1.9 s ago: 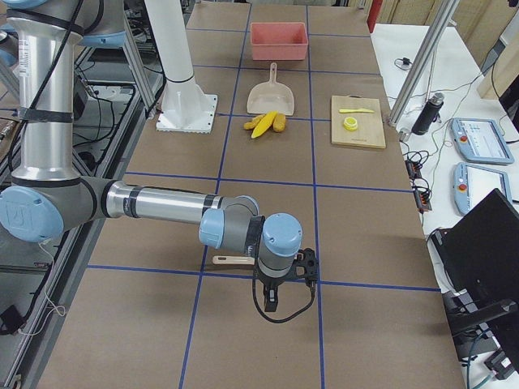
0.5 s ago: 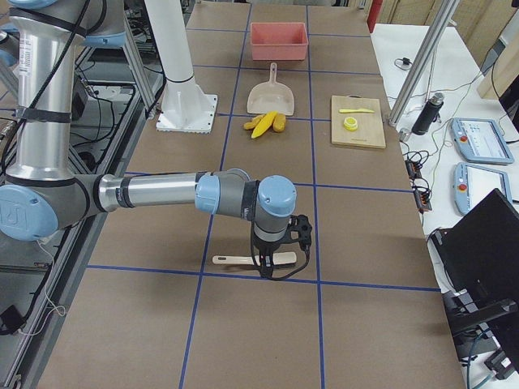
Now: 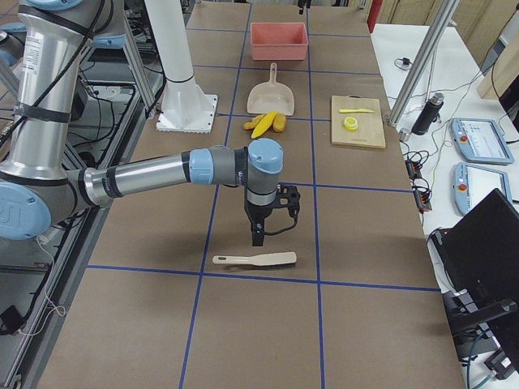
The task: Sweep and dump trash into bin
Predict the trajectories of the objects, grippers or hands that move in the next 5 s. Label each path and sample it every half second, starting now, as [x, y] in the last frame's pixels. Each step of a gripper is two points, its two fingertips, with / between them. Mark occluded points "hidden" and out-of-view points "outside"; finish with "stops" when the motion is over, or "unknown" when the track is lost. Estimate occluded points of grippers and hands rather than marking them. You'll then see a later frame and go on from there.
beige hand brush with black bristles: [258, 260] [258, 260] [258, 260] [258, 260] [258, 261] [258, 261] [259, 252] [258, 216] [257, 180] [257, 155] [256, 141]
robot's left gripper: [305, 12]/[299, 17] [310, 41]/[298, 44] [305, 64]/[289, 67] [299, 65]/[283, 66] [295, 61]/[278, 62] [285, 74]/[268, 73] [276, 85]/[260, 83] [276, 87]/[259, 86] [278, 89]/[261, 88] stops
robot's right gripper: [255, 220]/[256, 245] [232, 245]/[234, 272] [231, 253]/[229, 280] [236, 246]/[232, 272] [233, 249]/[229, 273] [232, 252]/[230, 269] [231, 248]/[230, 255] [229, 200]/[229, 207] [226, 167]/[226, 173] [234, 142]/[234, 147] [233, 134]/[233, 138]

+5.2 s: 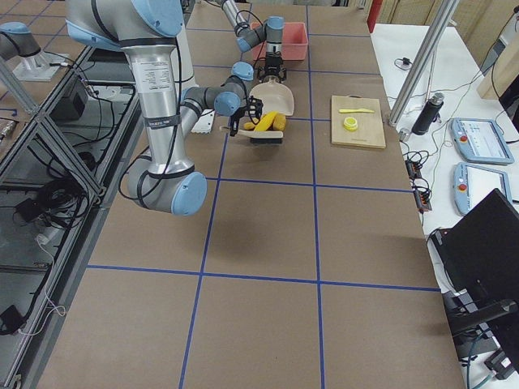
beige hand brush with black bristles: [256, 135] [255, 128] [254, 121] [255, 113] [256, 105] [257, 98] [264, 95] [272, 97] [274, 114] [274, 125] [273, 119]
yellow toy corn cob: [264, 123] [266, 121] [268, 118] [268, 113] [266, 108] [264, 102] stops
tan toy ginger root: [254, 122] [251, 120] [249, 118] [248, 114] [250, 110] [252, 106] stops
robot's right gripper: [232, 132]/[232, 136] [229, 124]/[229, 129] [230, 114]/[230, 119] [231, 106]/[231, 110] [233, 98]/[232, 102] [235, 91]/[234, 95] [239, 86]/[238, 90] [252, 89]/[251, 93] [262, 116]/[262, 120] [248, 123]/[248, 127] [249, 117]/[249, 121]

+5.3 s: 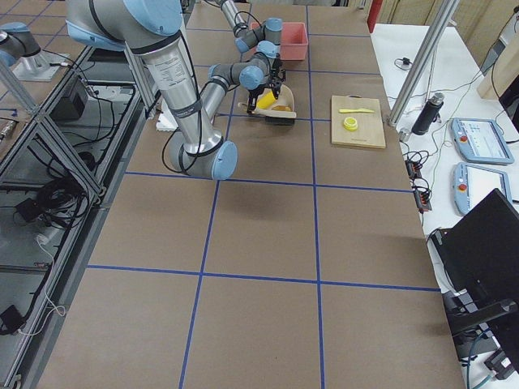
beige hand brush with black bristles: [272, 114] [271, 105] [272, 98] [280, 106] [287, 122] [282, 158] [278, 186] [274, 194] [271, 191] [268, 168] [266, 144]
orange-brown toy potato: [281, 111] [281, 103] [281, 102] [281, 102] [281, 102] [282, 101] [283, 100] [282, 99] [282, 98] [283, 96] [284, 93]
robot's left gripper: [278, 92]/[261, 91] [278, 92]/[262, 91] [278, 92]/[262, 91] [278, 92]/[262, 91] [277, 92]/[262, 92] [272, 94]/[267, 94] [270, 94]/[269, 94] [269, 93]/[269, 93] [269, 93]/[269, 93] [270, 92]/[270, 92] [272, 87]/[272, 87]
robot's right gripper: [249, 110]/[249, 114] [248, 99]/[248, 103] [249, 92]/[249, 96] [255, 90]/[255, 94] [263, 117]/[262, 121] [258, 153]/[257, 158] [246, 184]/[246, 189] [241, 192]/[240, 198] [242, 190]/[241, 196] [246, 162]/[244, 167] [241, 131]/[239, 136]

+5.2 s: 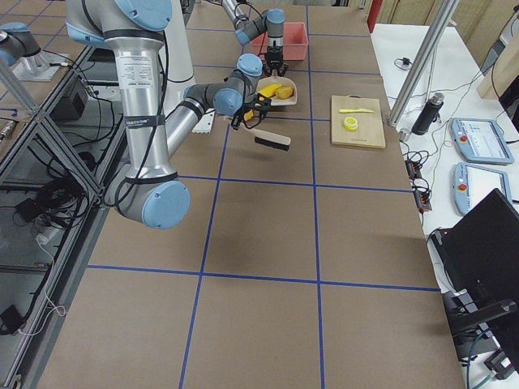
beige hand brush with black bristles: [265, 136] [254, 127] [242, 118] [233, 112] [233, 111] [233, 111] [234, 109] [238, 106] [244, 101] [249, 98] [251, 101]
beige dustpan: [275, 88] [273, 87] [271, 85] [270, 84] [269, 85] [268, 86] [267, 87] [266, 87] [263, 87] stops
yellow toy corn cob: [267, 92] [265, 90] [264, 88] [262, 87] [262, 88] [261, 89] [260, 89] [259, 89] [256, 89] stops
orange-brown toy potato: [284, 92] [283, 91] [282, 89] [281, 88] [280, 89] [279, 90] [279, 90] [278, 90] [275, 90] stops
robot's right gripper: [238, 125]/[236, 130] [224, 105]/[222, 110] [210, 105]/[209, 109] [209, 106]/[208, 110] [208, 108]/[209, 112] [208, 107]/[209, 111] [210, 104]/[211, 109] [215, 102]/[216, 106] [221, 97]/[221, 101] [228, 90]/[228, 94] [237, 84]/[237, 88]

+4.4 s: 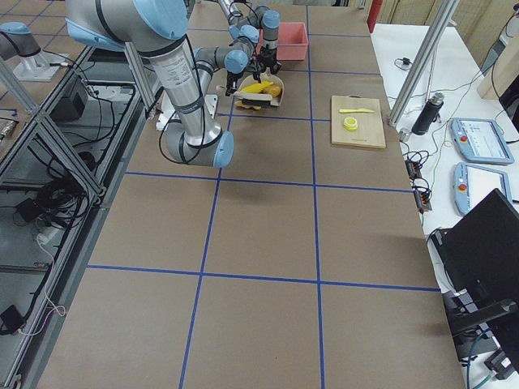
beige hand brush with black bristles: [248, 97] [251, 100] [253, 103] [250, 106] [237, 109] [236, 105] [241, 98] [251, 88] [256, 84] [253, 90] [249, 96]
tan toy ginger root: [247, 105] [247, 106] [247, 107] [248, 107] [251, 106] [251, 105] [252, 103] [254, 99] stops
robot's right gripper: [226, 92]/[227, 96] [234, 84]/[235, 88] [239, 88]/[239, 92] [227, 99]/[227, 103] [212, 103]/[212, 107] [209, 101]/[209, 105] [217, 93]/[217, 97] [230, 78]/[230, 82] [235, 71]/[236, 75] [240, 71]/[240, 75] [237, 82]/[237, 86]

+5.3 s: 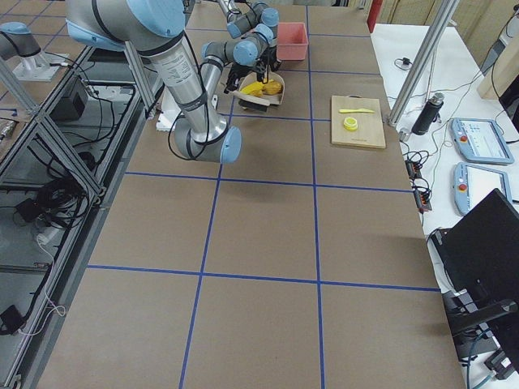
beige hand brush with black bristles: [247, 100] [241, 100] [234, 100] [233, 97] [238, 92] [242, 88] [245, 85] [247, 82] [255, 92] [262, 103] [270, 113]
robot's right gripper: [225, 90]/[225, 93] [215, 92]/[215, 96] [210, 92]/[210, 95] [210, 87]/[210, 91] [214, 81]/[215, 85] [219, 77]/[220, 80] [222, 74]/[222, 78] [225, 71]/[225, 75] [231, 68]/[231, 72] [238, 76]/[238, 80] [247, 101]/[247, 105]

